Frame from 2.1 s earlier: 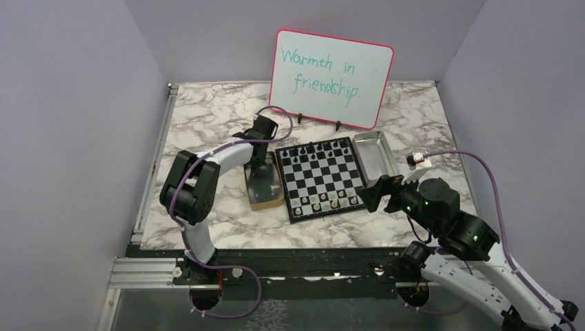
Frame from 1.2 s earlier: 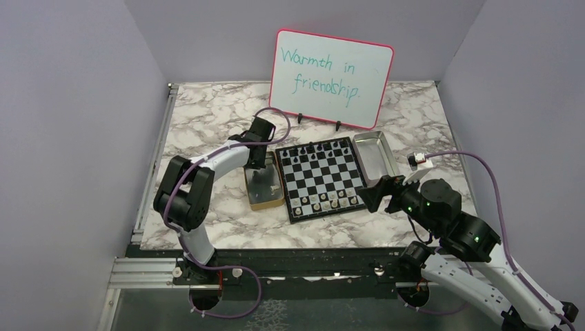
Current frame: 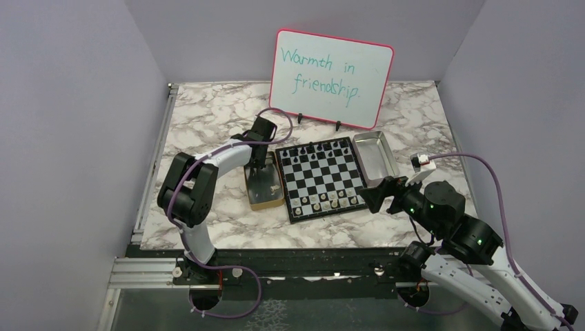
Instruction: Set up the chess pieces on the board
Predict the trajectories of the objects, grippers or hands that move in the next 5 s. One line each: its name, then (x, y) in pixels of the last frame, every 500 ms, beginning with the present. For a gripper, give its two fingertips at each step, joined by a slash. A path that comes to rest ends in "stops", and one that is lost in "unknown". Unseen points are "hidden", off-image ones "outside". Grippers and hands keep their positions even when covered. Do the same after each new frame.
white chess pawn: (259, 174) (259, 174) (259, 174) hidden hidden hidden (286, 177) stops
robot's left gripper: (251, 164)/(256, 165) (254, 163)/(255, 163) (256, 165)/(256, 165) (262, 161)/(262, 161) (279, 166)/(279, 166) (285, 177)/(285, 177) stops
robot's right gripper: (361, 190)/(383, 185) (360, 189)/(382, 185) (356, 190)/(379, 186) (351, 182)/(375, 180) (329, 169)/(352, 164) (307, 161)/(313, 159) (289, 166)/(293, 166) (287, 172)/(290, 172) stops

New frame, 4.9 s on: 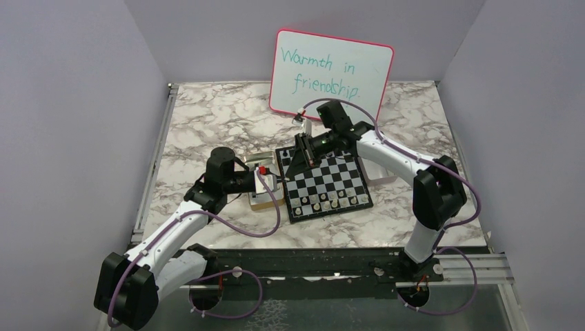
white chess pawn: (286, 178) (286, 179) (285, 180) (286, 176) (306, 175) hidden hidden hidden hidden hidden hidden
robot's left gripper: (286, 179)/(286, 179) (285, 179)/(285, 179) (285, 181)/(285, 181) (281, 170)/(284, 186) (273, 154)/(286, 179) (263, 146)/(284, 158) (244, 150)/(269, 155) stops
robot's right gripper: (286, 176)/(288, 176) (284, 176)/(286, 176) (284, 177)/(285, 177) (289, 178)/(290, 178) (313, 170)/(314, 170) (350, 166)/(351, 166) (366, 170)/(367, 170) (363, 179)/(364, 180) (360, 182)/(361, 183) stops

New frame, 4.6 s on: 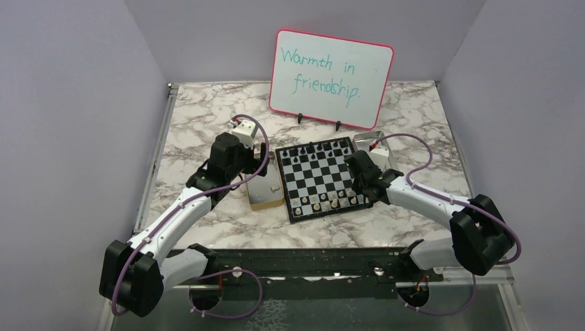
robot's left gripper: (243, 151)/(268, 158) (243, 150)/(268, 158) (243, 150)/(268, 158) (243, 150)/(268, 158) (244, 150)/(268, 160) (251, 156)/(267, 167) (265, 177)/(271, 185) (272, 180)/(277, 189) (272, 183)/(276, 191) (273, 188)/(275, 191) (273, 189)/(274, 190)
robot's right gripper: (360, 185)/(361, 185) (361, 185)/(362, 186) (361, 185)/(363, 186) (359, 184)/(363, 185) (355, 171)/(367, 174) (358, 166)/(374, 168) (364, 165)/(379, 166) (369, 167)/(383, 168) stops

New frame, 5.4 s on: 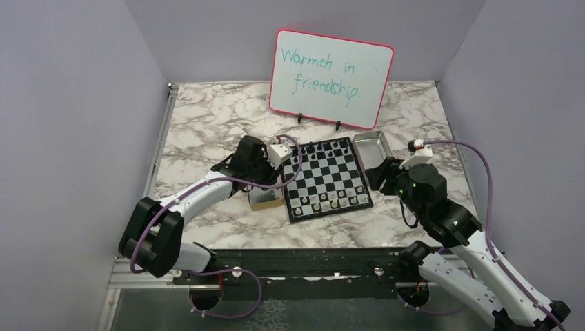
white chess pawn: hidden hidden (277, 187) (275, 188) (273, 189) hidden hidden (283, 155) (294, 176) (298, 186) (297, 182)
robot's left gripper: (272, 175)/(277, 181) (264, 167)/(274, 168) (267, 174)/(272, 171) (272, 186)/(277, 182) (270, 185)/(276, 181) (273, 186)/(278, 182) (272, 183)/(274, 181) (275, 152)/(277, 153) (296, 181)/(297, 184) stops
robot's right gripper: (367, 170)/(381, 171) (367, 170)/(381, 171) (367, 170)/(381, 171) (368, 170)/(382, 171) (367, 171)/(382, 171) (367, 171)/(382, 172) (366, 172)/(379, 173) (343, 174)/(354, 175) (308, 170)/(315, 171) (297, 180)/(302, 181) (298, 177)/(301, 177)

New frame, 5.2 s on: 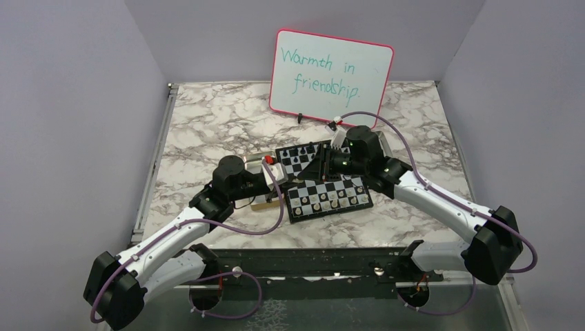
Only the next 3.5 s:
white chess pawn: (297, 180) (309, 181) (307, 192) hidden hidden hidden hidden (314, 198)
robot's left gripper: (298, 179)/(299, 182) (289, 165)/(301, 190) (261, 155)/(283, 173) (223, 150)/(253, 160) stops
robot's right gripper: (298, 177)/(301, 177) (307, 175)/(307, 175) (305, 190)/(305, 190) (308, 204)/(308, 204) (306, 203)/(306, 203) (307, 204)/(307, 204) (306, 205)/(308, 204) (301, 197)/(313, 195)

